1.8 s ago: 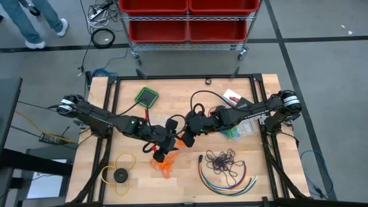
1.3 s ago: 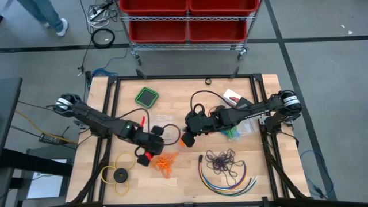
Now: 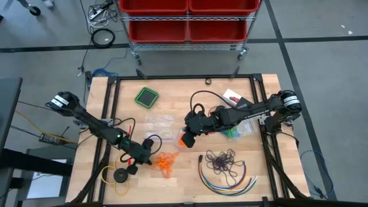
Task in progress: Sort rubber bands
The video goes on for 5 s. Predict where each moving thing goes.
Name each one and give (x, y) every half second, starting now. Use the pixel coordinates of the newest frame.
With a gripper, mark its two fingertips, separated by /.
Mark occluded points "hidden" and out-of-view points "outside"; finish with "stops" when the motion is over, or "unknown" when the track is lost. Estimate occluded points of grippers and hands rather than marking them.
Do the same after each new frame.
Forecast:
orange rubber band: (155, 163) (153, 165) (151, 165) (151, 165) (151, 165) (152, 165) (152, 166) (165, 151) (176, 144) (181, 144) (181, 143)
robot's left gripper: (151, 165)/(151, 165) (157, 159)/(157, 159) (148, 159)/(145, 165) (148, 161)/(145, 167) (149, 162)/(146, 167) (149, 162)/(148, 163) (149, 168)/(149, 168) (165, 147)/(165, 148) (175, 141)/(175, 141) (180, 136)/(178, 142) (163, 141)/(160, 149)

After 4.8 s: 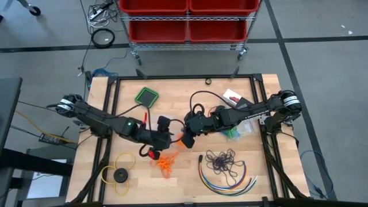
clear bag of orange rubber bands: (181, 140) (181, 140) (181, 140) (182, 141) (183, 143) (184, 149) (188, 156) stops
orange rubber band: (181, 143) (181, 143) (181, 143) (181, 144) (182, 146) (184, 151) (187, 158) stops
robot's left gripper: (174, 134)/(171, 142) (155, 156)/(152, 162) (154, 155)/(153, 159) (154, 155)/(154, 155) (150, 156)/(148, 161) (154, 160)/(151, 169) (155, 160)/(155, 161) (157, 166)/(157, 166) (172, 167)/(172, 167) (187, 162)/(187, 162) (185, 156)/(185, 160)
robot's right gripper: (182, 130)/(182, 130) (182, 130)/(182, 130) (181, 130)/(181, 130) (181, 130)/(181, 130) (182, 132)/(182, 132) (182, 138)/(182, 138) (184, 148)/(184, 148) (186, 153)/(186, 153) (184, 149)/(184, 149) stops

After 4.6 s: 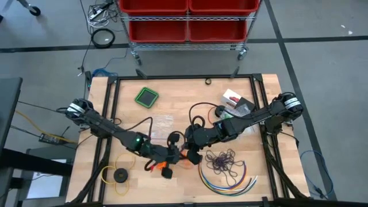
robot's left gripper: (188, 158)/(188, 158) (185, 155)/(185, 160) (175, 156)/(174, 164) (165, 166)/(164, 174) (160, 156)/(161, 161) (156, 151)/(156, 152) (155, 150)/(156, 151) (151, 154)/(153, 158) (153, 155)/(153, 155) (168, 166)/(168, 166) (160, 161)/(160, 165)

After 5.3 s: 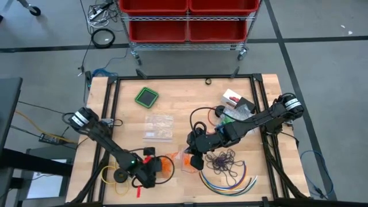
robot's left gripper: (159, 164)/(159, 169) (160, 166)/(160, 167) (161, 165)/(161, 165) (161, 157)/(161, 158) (160, 157)/(160, 160) (162, 154)/(163, 154) (162, 150)/(162, 150) (163, 150)/(163, 150) (163, 149)/(164, 152) (163, 149)/(164, 152) (164, 150)/(166, 155)

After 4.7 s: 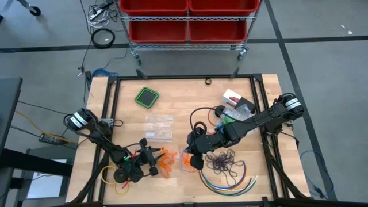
clear bag of orange rubber bands: (188, 160) (188, 159) (187, 158) (187, 157) (185, 161) (184, 163) (187, 148) (193, 143) (193, 146) stops
orange rubber band: (187, 161) (187, 160) (187, 159) (186, 158) (184, 161) (183, 164) (189, 148) (195, 144) (195, 146) stops
robot's left gripper: (163, 149)/(165, 154) (164, 150)/(166, 156) (166, 152)/(168, 159) (179, 170)/(179, 179) (190, 161)/(191, 169) (186, 162)/(185, 170) (175, 162)/(174, 170) (163, 171)/(163, 179) (163, 170)/(163, 172) (165, 171)/(165, 171) (164, 155)/(165, 158)
robot's right gripper: (185, 151)/(185, 151) (185, 151)/(185, 151) (185, 151)/(185, 151) (184, 148)/(184, 148) (181, 152)/(181, 152) (180, 153)/(180, 153) (184, 142)/(184, 142) (197, 132)/(197, 132) (194, 137)/(194, 137) stops

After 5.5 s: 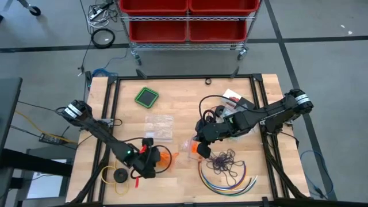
robot's left gripper: (160, 154)/(160, 159) (162, 157)/(162, 157) (166, 151)/(166, 151) (166, 155)/(166, 156) (169, 159)/(169, 166) (168, 155)/(168, 156) (166, 145)/(167, 152) (161, 143)/(163, 154) (155, 148)/(156, 156) (158, 154)/(158, 156) (161, 157)/(161, 157)

